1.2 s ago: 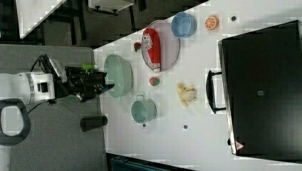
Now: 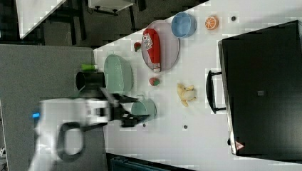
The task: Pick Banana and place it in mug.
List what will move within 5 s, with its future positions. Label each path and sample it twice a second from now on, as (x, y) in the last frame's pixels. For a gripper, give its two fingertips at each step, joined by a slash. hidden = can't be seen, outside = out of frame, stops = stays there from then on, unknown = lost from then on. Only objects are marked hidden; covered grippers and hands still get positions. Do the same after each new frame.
yellow peeled toy banana: (186, 94) (186, 94) (186, 95) (185, 95) (185, 94) (175, 96) (148, 101) (126, 107) (111, 112) (111, 113) (121, 112)
black robot gripper: (138, 100)/(150, 116) (156, 99)/(167, 113) (174, 97)/(184, 110) (189, 96)/(199, 108) (187, 96)/(194, 103) (177, 98)/(181, 102) (151, 105)/(155, 109) (129, 111)/(134, 114) (114, 115)/(118, 119) (113, 116)/(117, 120) (119, 114)/(124, 119)

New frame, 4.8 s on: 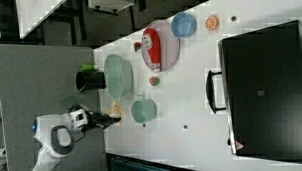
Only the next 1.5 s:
yellow peeled toy banana: (115, 113) (131, 112) (141, 111) (141, 111)
black robot gripper: (117, 116)/(121, 119) (121, 112)/(129, 120) (114, 108)/(125, 120) (92, 104)/(102, 121)

